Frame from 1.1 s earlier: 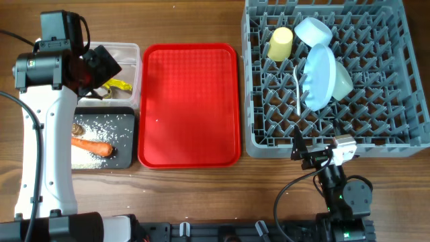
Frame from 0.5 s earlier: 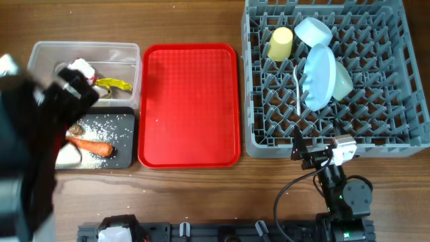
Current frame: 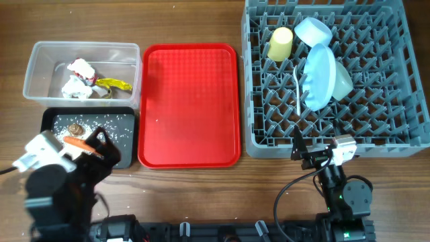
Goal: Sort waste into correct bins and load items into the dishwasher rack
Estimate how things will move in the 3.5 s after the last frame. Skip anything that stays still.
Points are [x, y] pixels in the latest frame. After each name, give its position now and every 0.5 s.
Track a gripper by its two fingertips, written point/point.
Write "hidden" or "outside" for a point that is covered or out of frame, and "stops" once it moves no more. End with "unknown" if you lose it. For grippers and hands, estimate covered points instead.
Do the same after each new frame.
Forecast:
robot's left gripper: [67, 151]/[99, 126] [108, 131]/[134, 122] [115, 130]/[148, 128] [113, 128]/[150, 131] stops

